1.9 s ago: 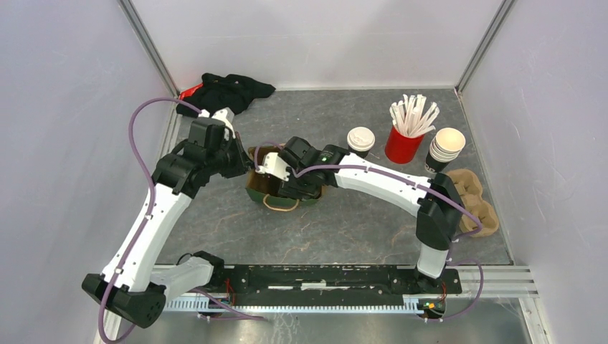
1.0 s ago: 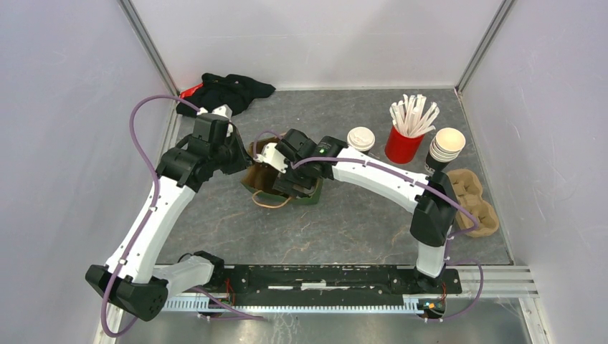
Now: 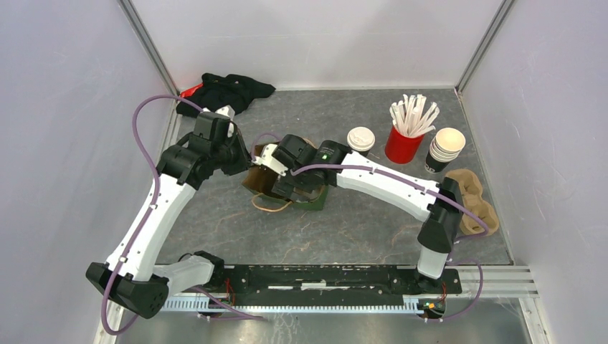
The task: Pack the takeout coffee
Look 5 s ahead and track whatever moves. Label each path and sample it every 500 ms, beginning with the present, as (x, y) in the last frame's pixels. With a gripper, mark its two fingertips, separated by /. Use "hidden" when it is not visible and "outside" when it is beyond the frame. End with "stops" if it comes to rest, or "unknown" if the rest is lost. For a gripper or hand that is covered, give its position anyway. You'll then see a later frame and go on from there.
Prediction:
green paper bag: (286, 179) (286, 179) (286, 179) (286, 177) (287, 170) (286, 173) (284, 172) (278, 167) (277, 166) (279, 166) (285, 164)
black coffee cup with white lid: hidden hidden (306, 187) (305, 185) (302, 175) (301, 173) (298, 168) (290, 160) (290, 159) (290, 159) (279, 157)
robot's left gripper: (255, 164)/(255, 164) (255, 162)/(255, 162) (252, 160)/(252, 160) (251, 162)/(251, 162) (250, 152)/(250, 152) (251, 167)/(253, 166) (249, 175)/(254, 170) (235, 164)/(250, 151) (208, 157)/(221, 145) (242, 194)/(250, 187) (272, 209)/(279, 201)
robot's right gripper: (299, 196)/(310, 169) (277, 180)/(289, 150) (329, 85)/(362, 69) (340, 120)/(365, 109) (349, 137)/(373, 128) (340, 215)/(357, 208) (311, 200)/(327, 203) (315, 170)/(333, 173) (317, 173)/(337, 171) (314, 187)/(334, 186) (301, 160)/(322, 157)

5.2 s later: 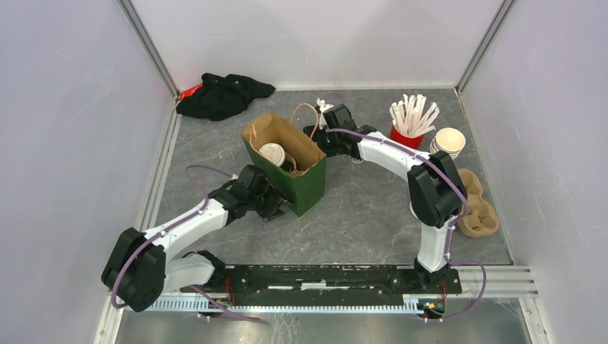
black coffee cup with white lid: (360, 144) (360, 144) (360, 144) (360, 144) (360, 144) (360, 144) (360, 144) (363, 144) (370, 144) (368, 140) (330, 139)
robot's left gripper: (283, 211)/(291, 203) (274, 214)/(289, 198) (257, 179)/(277, 171) (257, 170)/(281, 166) (256, 169)/(280, 165) (256, 169)/(280, 165) (255, 169)/(280, 165) (251, 158)/(277, 153) (223, 90)/(250, 82) (253, 122)/(272, 118) (265, 124)/(265, 124)
robot's right gripper: (304, 156)/(325, 152) (327, 135)/(350, 124) (344, 127)/(369, 118) (346, 135)/(370, 127) (352, 137)/(375, 130) (352, 140)/(375, 134) (351, 140)/(374, 133) (353, 140)/(374, 133) (364, 138)/(386, 131) (373, 145)/(395, 133) (342, 137)/(359, 118)

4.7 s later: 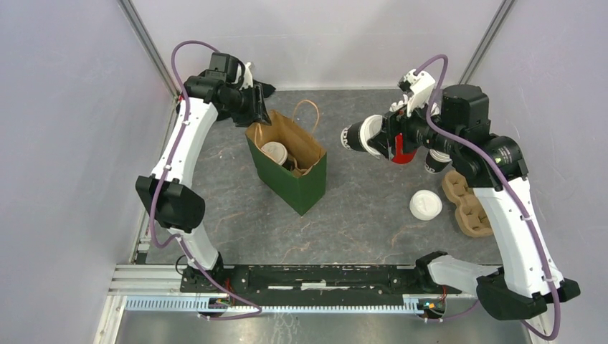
green paper bag: (289, 162) (290, 161) (291, 158) (290, 162) (291, 167) (291, 173) (290, 176) (292, 177) stops
black coffee cup with white lid: (276, 156) (277, 155) (275, 157) (274, 160) (272, 168) hidden (273, 180) hidden hidden hidden hidden
black coffee cup with white lid: (364, 136) (307, 142) (296, 146) (306, 163) hidden hidden hidden hidden hidden hidden hidden
robot's left gripper: (259, 126)/(270, 123) (262, 128)/(262, 128) (257, 136)/(257, 136) (255, 143)/(255, 143) (253, 154)/(253, 154) (253, 165)/(253, 165) (252, 172)/(252, 172) (261, 183)/(261, 183) stops
robot's right gripper: (370, 140)/(390, 126) (317, 145)/(331, 124) (298, 152)/(313, 130) (303, 167)/(316, 142) (299, 176)/(308, 151) (304, 184)/(310, 159) (304, 179)/(308, 155) (307, 180)/(310, 155) (310, 181)/(308, 158) stops

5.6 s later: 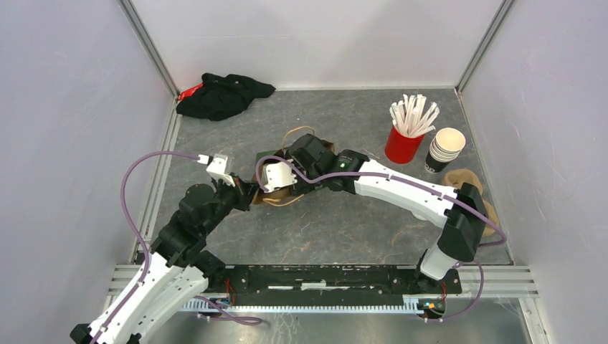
green paper bag: (296, 173) (297, 174) (298, 175) (298, 176) (298, 176) (298, 177) (301, 181) (305, 187) (306, 185) stops
robot's left gripper: (259, 182)/(259, 182) (260, 183)/(260, 183) (262, 186)/(262, 186) (265, 189)/(265, 189) (266, 189)/(266, 189) (265, 186)/(265, 186) (267, 191)/(267, 191) (271, 191)/(271, 191) (274, 192)/(274, 192) (276, 190)/(276, 190) (275, 183)/(275, 183)
robot's right gripper: (309, 174)/(305, 151) (308, 168)/(304, 145) (307, 179)/(302, 156) (315, 178)/(307, 156) (313, 172)/(304, 151) (313, 178)/(305, 156) (311, 193)/(305, 169) (319, 197)/(314, 174) (325, 193)/(320, 170) (329, 192)/(324, 169) (323, 188)/(320, 164)

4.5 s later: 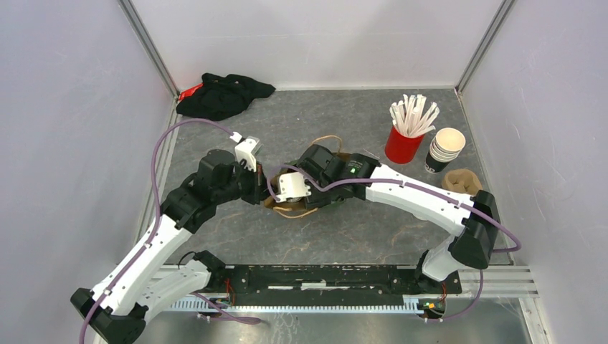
black coffee cup with white lid: hidden hidden hidden hidden (287, 181) (287, 185) (288, 196) stops
robot's left gripper: (277, 189)/(277, 189) (274, 183)/(274, 183) (273, 184)/(273, 184) (273, 185)/(273, 185) (275, 186)/(275, 186) (276, 188)/(276, 188) (276, 197)/(276, 197) stops
robot's right gripper: (327, 191)/(323, 167) (326, 190)/(323, 166) (331, 189)/(330, 165) (334, 182)/(333, 158) (330, 179)/(328, 155) (327, 181)/(326, 158) (325, 195)/(323, 171) (330, 198)/(328, 174) stops

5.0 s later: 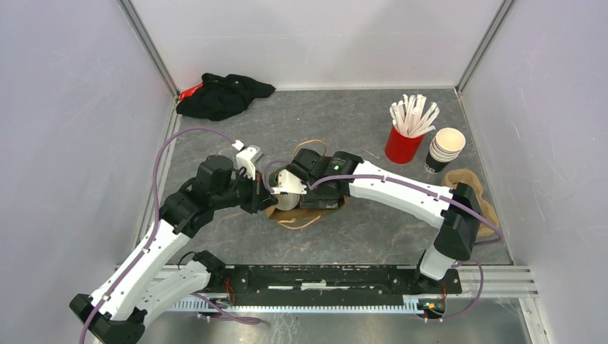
green paper bag: (307, 192) (306, 188) (306, 189) (303, 183) (302, 176) (309, 174) (308, 174) (308, 167) (301, 167) (291, 160) (274, 152)
black coffee cup with white lid: (286, 199) (285, 197) (286, 197) (284, 187) (283, 178) (291, 172) (292, 168) (287, 164) (282, 168) (274, 163) (257, 160)
black coffee cup with white lid: hidden hidden hidden hidden hidden hidden hidden (303, 172) (298, 175) (309, 163) (348, 149)
robot's left gripper: (277, 200)/(277, 200) (277, 198)/(277, 198) (278, 198)/(278, 198) (274, 190)/(274, 190) (268, 179)/(268, 179) (270, 166)/(270, 166) (273, 153)/(273, 153) (271, 155)/(271, 155) (270, 152)/(270, 152) (250, 150)/(250, 150) (227, 151)/(227, 151)
robot's right gripper: (330, 198)/(330, 174) (329, 194)/(331, 170) (328, 196)/(330, 172) (312, 183)/(317, 158) (312, 178)/(319, 153) (313, 172)/(321, 146) (309, 177)/(317, 151) (318, 182)/(326, 158) (309, 188)/(314, 163) (320, 177)/(328, 151) (357, 161)/(376, 138)

